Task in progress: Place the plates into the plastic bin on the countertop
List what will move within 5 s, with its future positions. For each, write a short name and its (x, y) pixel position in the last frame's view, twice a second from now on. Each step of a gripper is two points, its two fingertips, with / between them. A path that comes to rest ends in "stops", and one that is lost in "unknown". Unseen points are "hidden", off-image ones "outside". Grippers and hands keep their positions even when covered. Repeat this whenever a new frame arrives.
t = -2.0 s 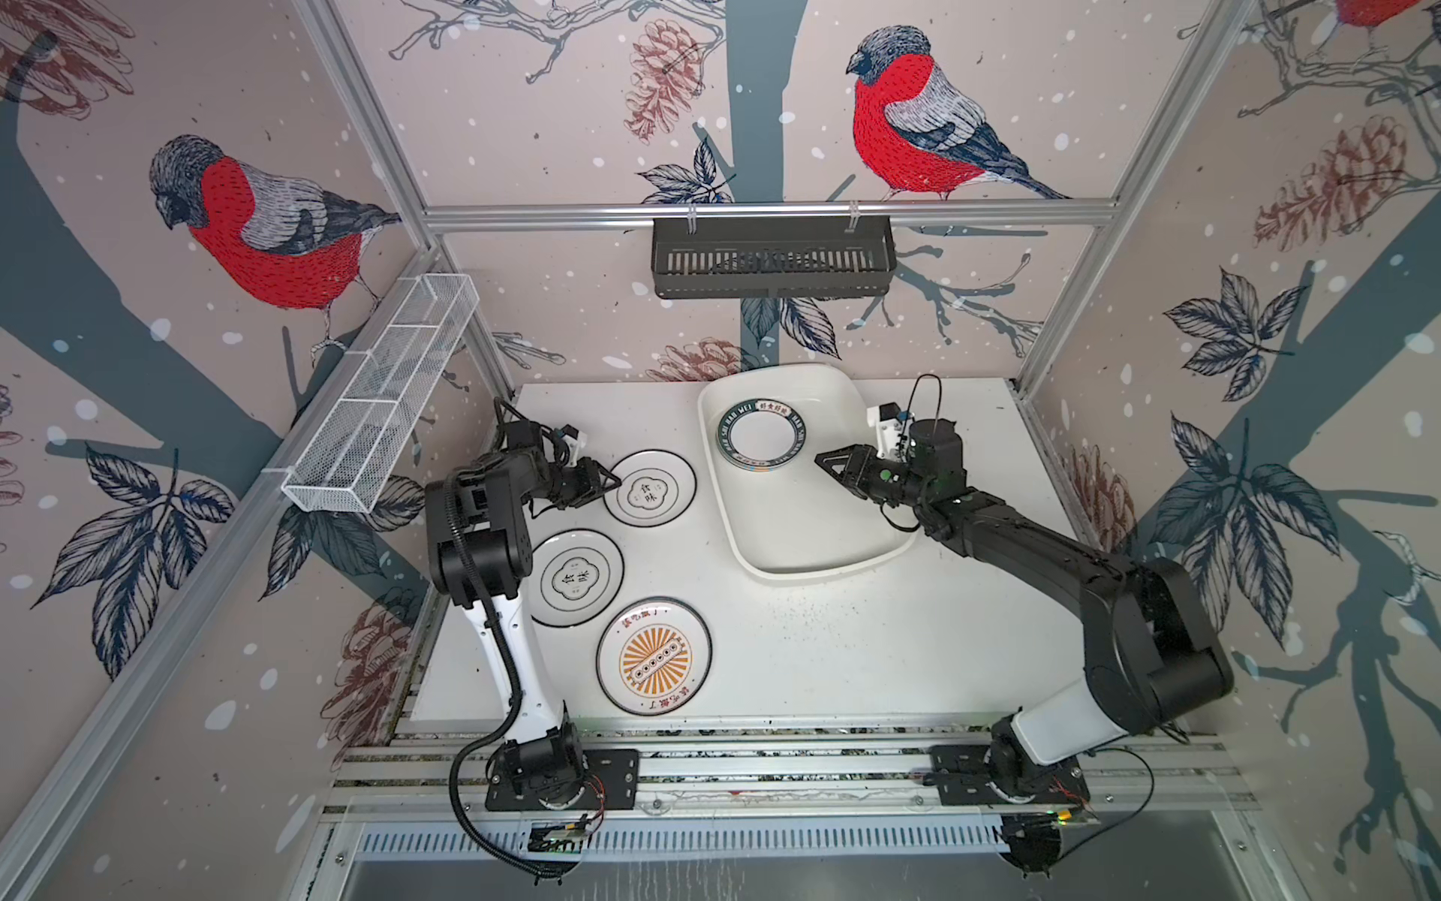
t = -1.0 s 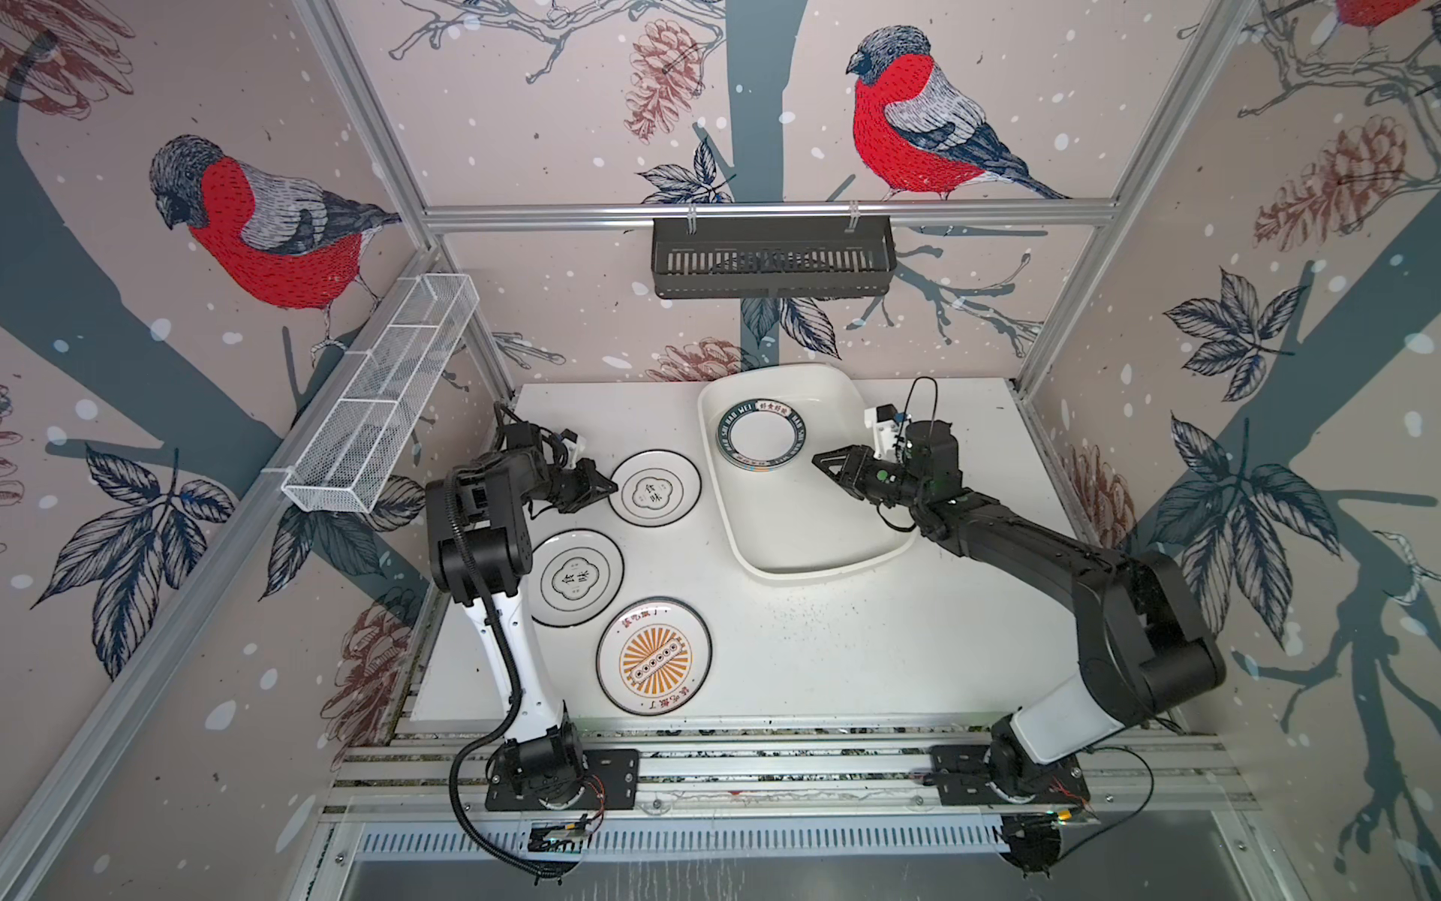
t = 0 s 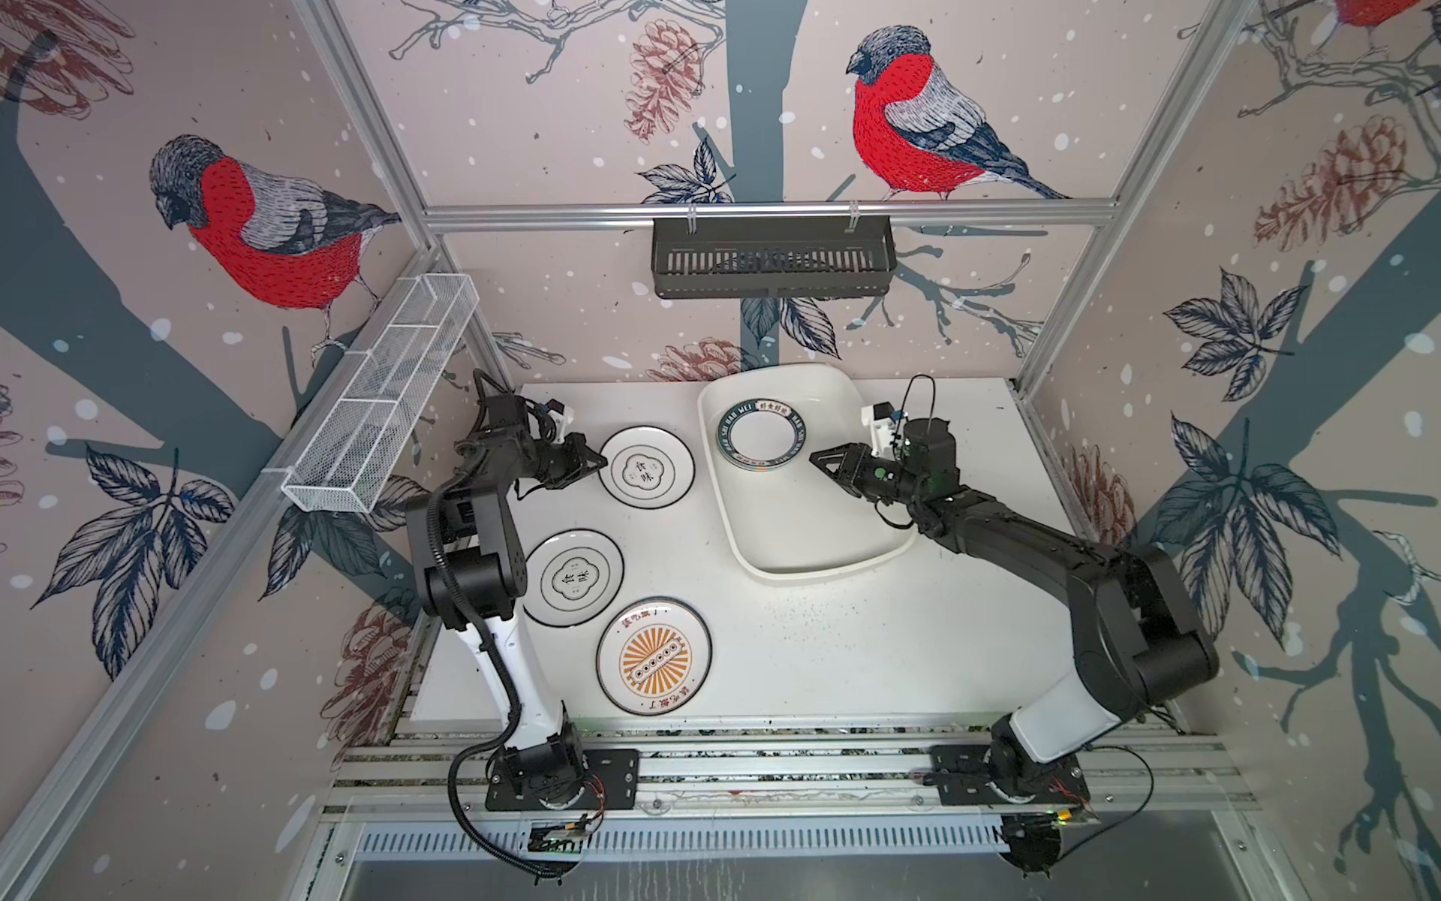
white plate with black rim: (646, 466) (637, 448) (644, 435) (730, 438) (796, 475) (823, 501) (831, 509) (835, 513) stops
robot's left gripper: (604, 462)/(606, 461) (594, 442)/(596, 441) (600, 428)/(602, 427) (680, 411)/(682, 411) (769, 449)/(771, 449) (792, 472)/(794, 472) (800, 479)/(802, 479) (804, 482)/(806, 482) (803, 488)/(807, 488) (799, 494)/(804, 495) (795, 498)/(803, 500)
robot's right gripper: (812, 454)/(818, 460) (813, 452)/(819, 457) (819, 442)/(825, 447) (876, 426)/(882, 431) (906, 439)/(912, 445) (909, 455)/(916, 461) (906, 465)/(914, 472) stops

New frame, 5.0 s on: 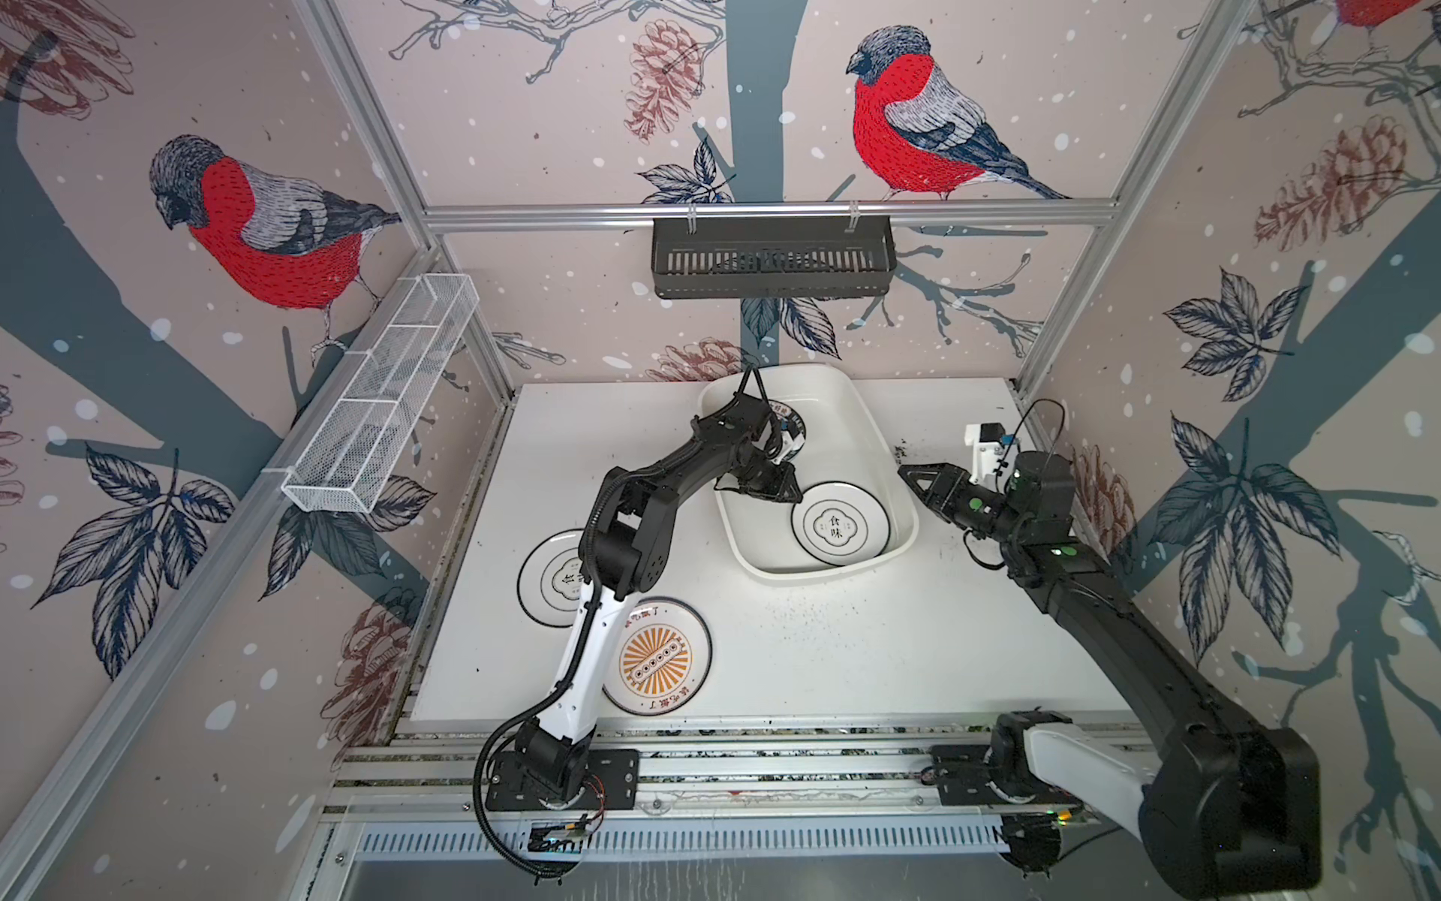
robot's left gripper: (796, 498)/(803, 499) (793, 476)/(810, 480) (764, 449)/(793, 465) (644, 456)/(689, 472) (528, 542)/(579, 549) (517, 587)/(566, 601) (519, 601)/(567, 615) (520, 603)/(568, 616) (516, 607)/(566, 616) (492, 590)/(546, 594) (502, 607)/(553, 609)

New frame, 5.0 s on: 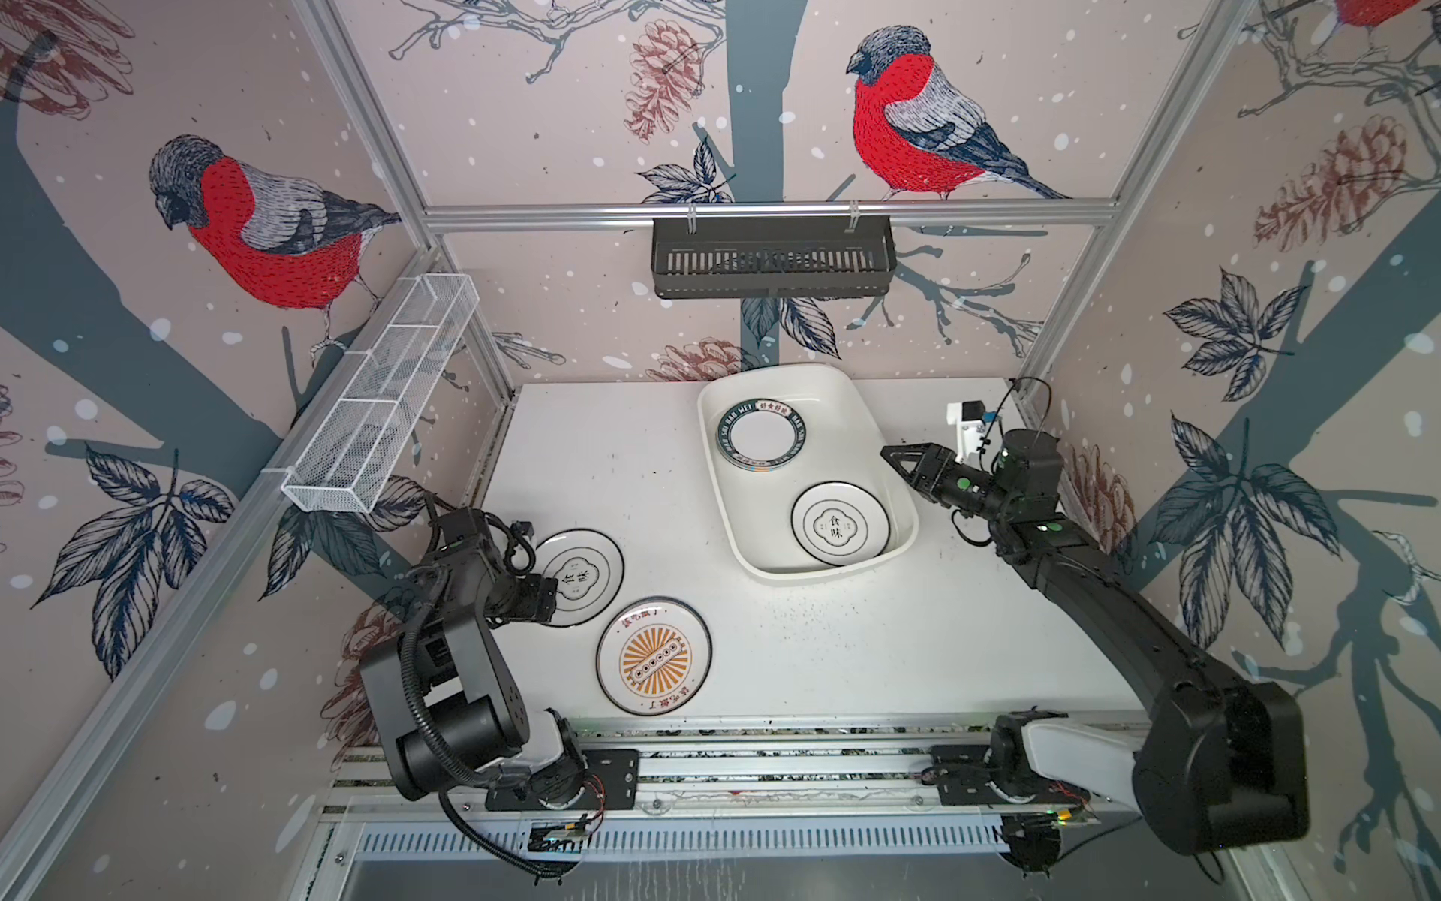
white plate with black rim: (572, 577) (574, 576) (583, 572) (591, 570) (594, 568) (594, 568) (594, 568) (594, 568) (594, 568) (596, 561) (609, 532)
robot's left gripper: (502, 607)/(553, 609) (520, 601)/(565, 601) (533, 582)/(573, 578) (545, 571)/(580, 564) (551, 563)/(581, 556) (524, 564)/(567, 564) (505, 559)/(547, 581) (522, 588)/(559, 622) (528, 603)/(567, 640) (528, 588)/(571, 619) (548, 555)/(590, 582)

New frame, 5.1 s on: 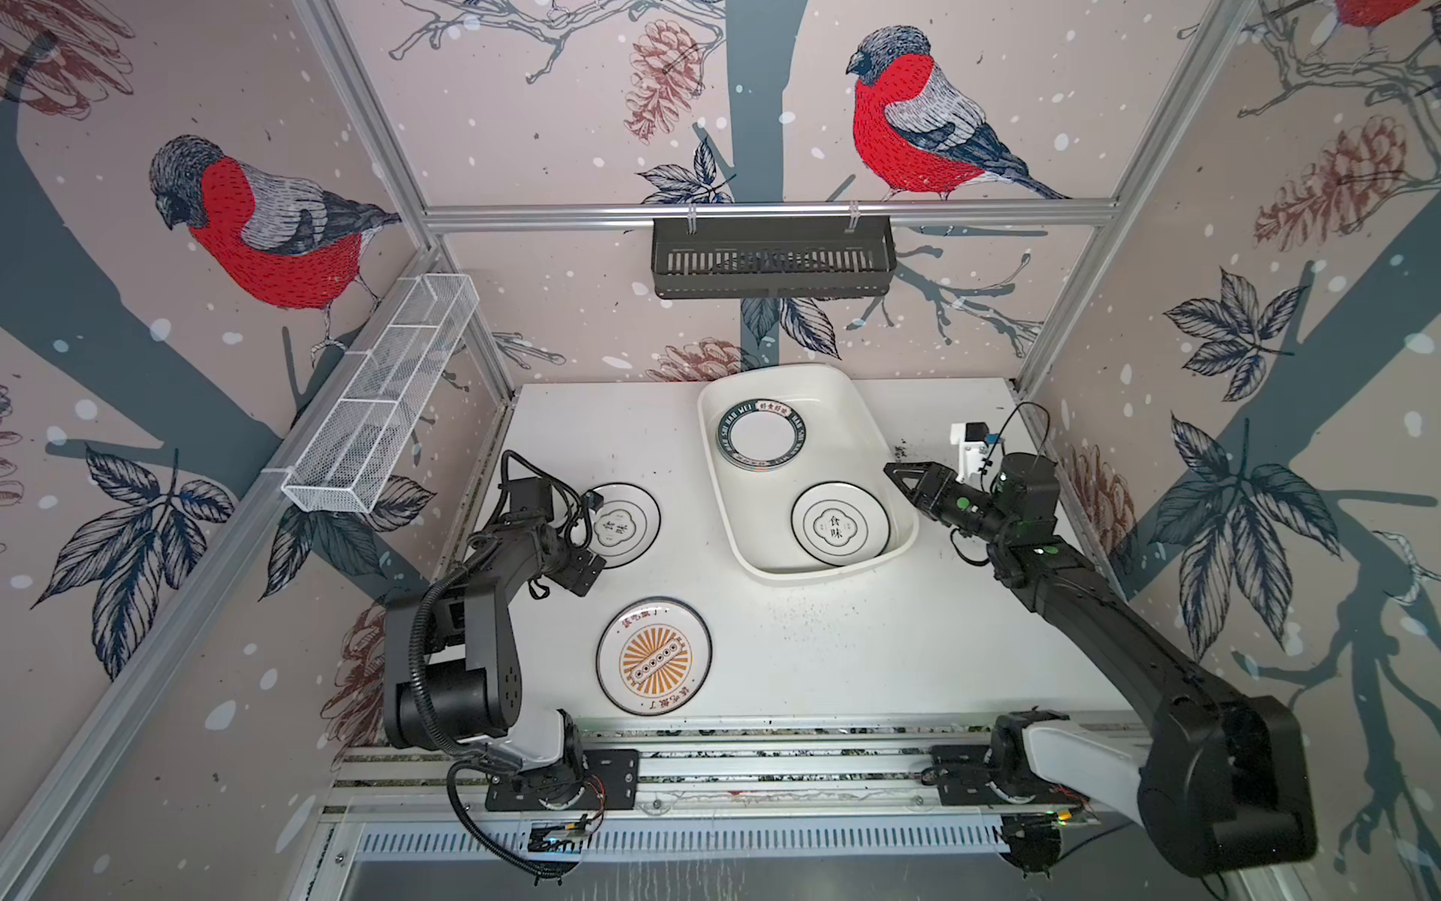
white plate with black rim: (612, 525) (615, 516) (613, 516) (612, 516) (612, 516) (613, 516) (615, 516) (626, 519) (636, 520) stops
robot's left gripper: (552, 548)/(595, 574) (548, 539)/(594, 560) (546, 508)/(588, 510) (555, 502)/(586, 501) (554, 515)/(580, 511) (563, 518)/(583, 515) (574, 518)/(589, 514) (585, 521)/(594, 517) (595, 522)/(601, 519) stops

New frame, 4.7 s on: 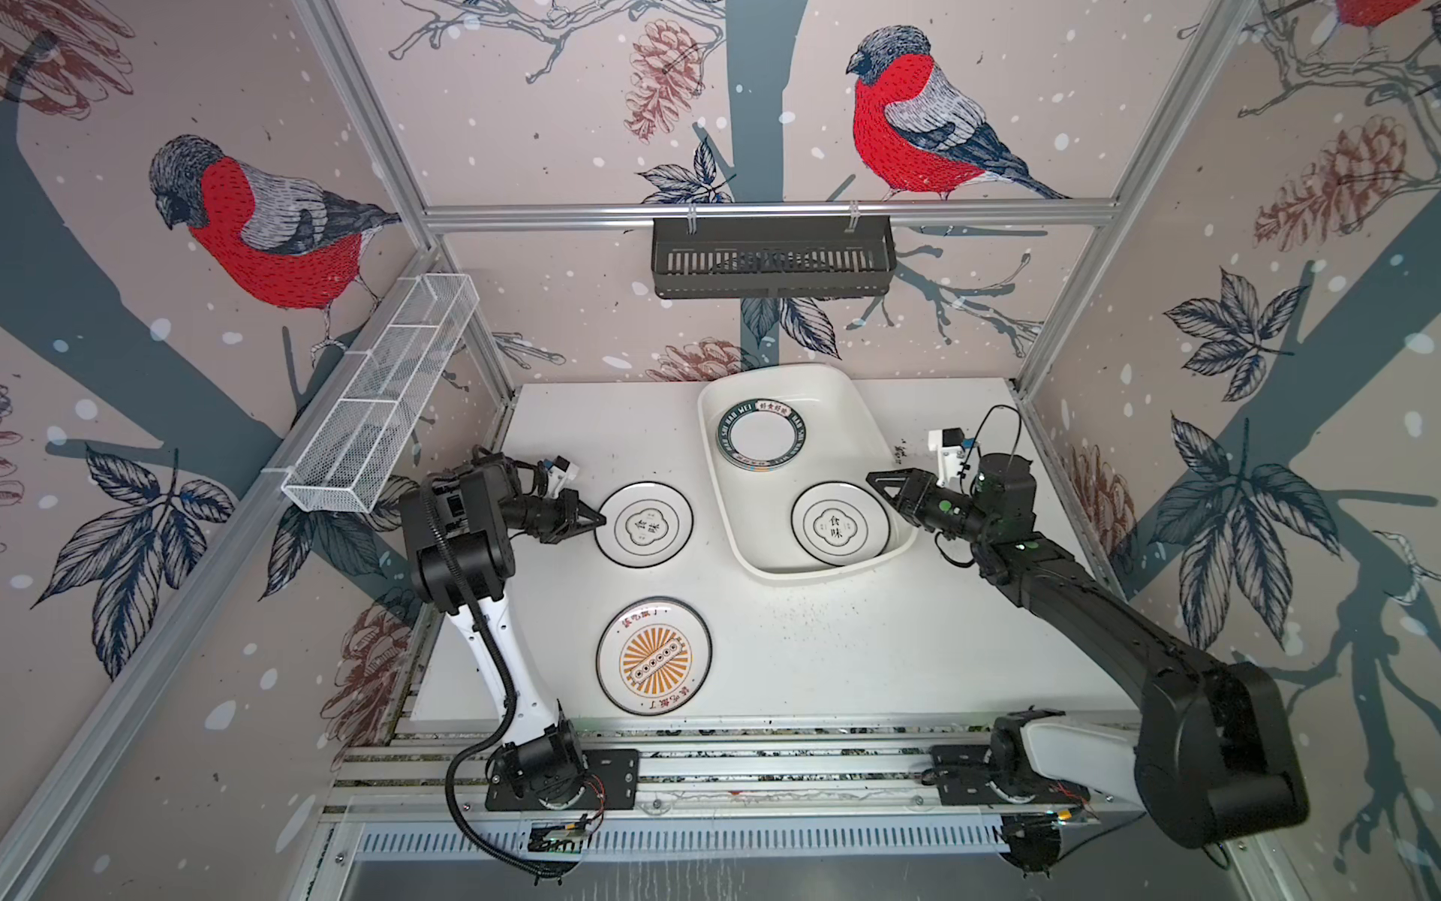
white plate with black rim: (644, 523) (637, 511) (631, 496) (631, 481) (655, 471) (706, 460) (757, 448) (805, 477) (840, 501) (840, 510) (841, 515)
robot's left gripper: (603, 523)/(604, 522) (596, 512)/(598, 511) (588, 487)/(590, 486) (582, 470)/(584, 469) (597, 460)/(599, 459) (625, 432)/(627, 431) (717, 427)/(720, 427) (786, 452)/(788, 453) (807, 472)/(809, 472) (808, 483)/(810, 484) (808, 487)/(810, 487)
robot's right gripper: (868, 476)/(875, 482) (868, 471)/(875, 478) (868, 465)/(874, 471) (865, 464)/(872, 470) (860, 469)/(866, 475) (871, 464)/(877, 470) (898, 459)/(904, 465) (914, 471)/(920, 477) (920, 473)/(927, 480) stops

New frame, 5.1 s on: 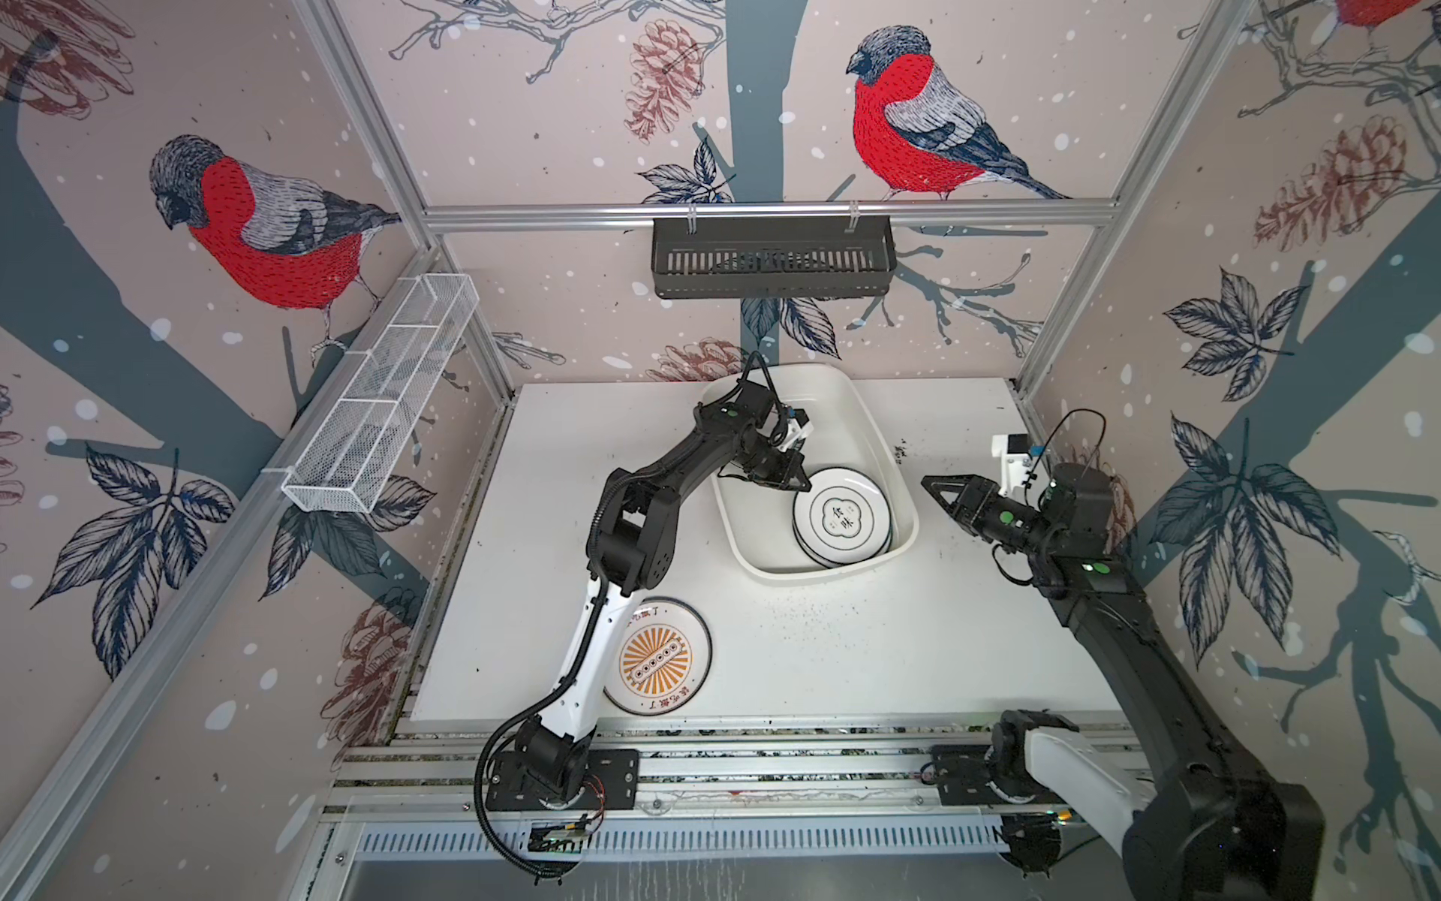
robot's left gripper: (808, 488)/(811, 488) (806, 490)/(811, 491) (803, 494)/(810, 495) (799, 491)/(811, 493) (775, 430)/(806, 451) (702, 500)/(732, 545) (666, 587)/(692, 639) (692, 602)/(707, 664) (703, 632)/(711, 698) (695, 628)/(704, 692) (687, 627)/(697, 690)

